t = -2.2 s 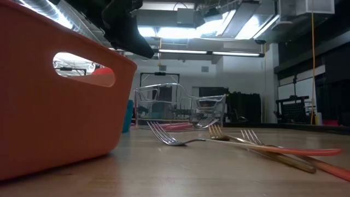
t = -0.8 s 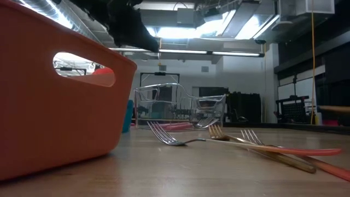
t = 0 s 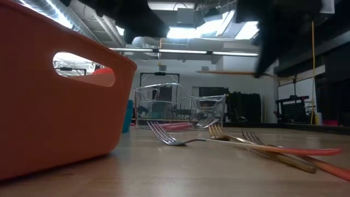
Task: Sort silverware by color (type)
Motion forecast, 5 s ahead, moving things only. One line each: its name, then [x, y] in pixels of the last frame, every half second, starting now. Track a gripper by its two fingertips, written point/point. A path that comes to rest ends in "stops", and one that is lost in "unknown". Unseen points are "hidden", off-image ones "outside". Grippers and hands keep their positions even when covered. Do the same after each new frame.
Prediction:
gold fork: [247, 74] [215, 65] [219, 65] [223, 66] [225, 68] [226, 69] [226, 69] [226, 68] [225, 68] [216, 51] [206, 29]
robot's left gripper: [168, 39]/[169, 37] [177, 20]/[178, 10] [191, 22]/[193, 11] [214, 49]/[219, 41] [207, 77]/[212, 73] [207, 80]/[211, 76] [209, 77]/[212, 74] [211, 75]/[211, 75] [211, 76]/[211, 75] [211, 70]/[212, 70] [193, 45]/[193, 45]
robot's right gripper: [258, 77]/[258, 77] [217, 68]/[217, 68] [223, 68]/[223, 68] [231, 71]/[231, 71] [233, 72]/[233, 72] [233, 72]/[233, 72] [232, 72]/[232, 72] [233, 72]/[233, 72] [232, 71]/[231, 74] [236, 59]/[233, 64] [240, 41]/[238, 44]

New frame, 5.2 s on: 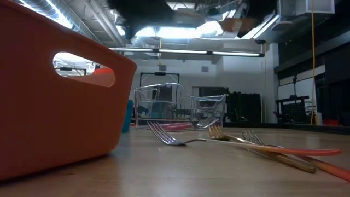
gold fork: [201, 20] hidden [81, 22] hidden hidden hidden hidden hidden hidden hidden hidden
robot's left gripper: [175, 26]/[175, 25] outside outside [2, 71]/outside outside outside outside [16, 70]/[0, 63] [80, 64]/[75, 58] [145, 40]/[146, 35] [141, 61]/[143, 59]

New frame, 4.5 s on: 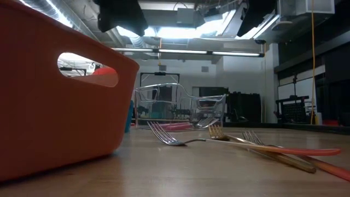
red plastic container: [104, 88] [104, 88] [104, 88] [104, 88] [104, 88] [104, 88] [104, 88] [100, 85] [88, 82] [71, 82] [67, 80]
robot's left gripper: [145, 40]/[146, 35] [141, 61]/[143, 59] [121, 83]/[123, 82] [105, 111]/[107, 110] [94, 121]/[95, 121] [87, 122]/[88, 123] [84, 120]/[85, 121] [95, 120]/[96, 120] [94, 120]/[94, 121] [87, 128]/[88, 129] [86, 130]/[86, 130]

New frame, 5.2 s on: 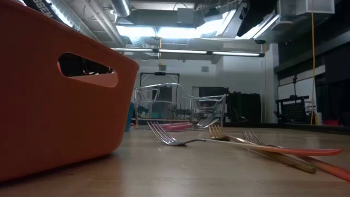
robot's left gripper: [85, 130]/[86, 130] [85, 130]/[85, 130] [88, 129]/[88, 129] [100, 120]/[100, 120] [114, 106]/[115, 106] [127, 91]/[127, 91] [126, 78]/[126, 77] [103, 67]/[103, 67] [91, 85]/[92, 85] [91, 105]/[91, 105] [96, 107]/[96, 107]

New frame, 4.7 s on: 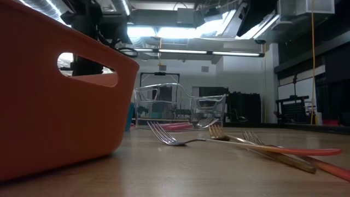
robot's left gripper: [92, 107]/[92, 107] [96, 107]/[96, 107] [97, 118]/[97, 118] [96, 120]/[96, 120] [95, 120]/[96, 120] [98, 110]/[99, 110] [104, 94]/[106, 92] [121, 77]/[123, 74] [125, 73]/[127, 70] [125, 74]/[127, 71] [124, 72]/[125, 69]
robot's right gripper: [240, 34]/[239, 36] [242, 37]/[240, 39] [246, 51]/[244, 53] [246, 51]/[244, 53] [246, 51]/[244, 53] [246, 51]/[244, 53] [247, 51]/[245, 53] [247, 32]/[242, 36] [245, 14]/[238, 17] [223, 44]/[215, 46] [223, 93]/[213, 92]

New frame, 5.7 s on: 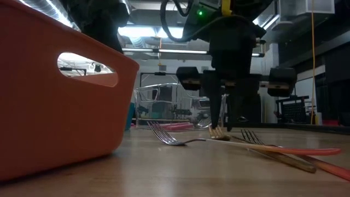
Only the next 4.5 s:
gold fork: [260, 149] [260, 149] [233, 147] [222, 145] [225, 137] [202, 104] [164, 57] [145, 19] [109, 10] [91, 21]
silver fork with orange handle: [244, 144] [244, 144] [220, 146] [195, 152] [186, 156] stops
robot's left gripper: [124, 71]/[126, 69] [125, 71]/[126, 68] [125, 71]/[126, 69] [125, 71]/[126, 69] [125, 71]/[127, 68] [124, 68]/[125, 65] [117, 51]/[117, 46] [114, 29]/[115, 24] [116, 29]/[117, 24] [117, 29]/[118, 25]
robot's right gripper: [227, 130]/[216, 128] [231, 136]/[219, 134] [232, 144]/[225, 143] [229, 144]/[229, 144] [234, 131]/[233, 131] [233, 101]/[233, 101] [192, 71]/[192, 71] outside outside outside

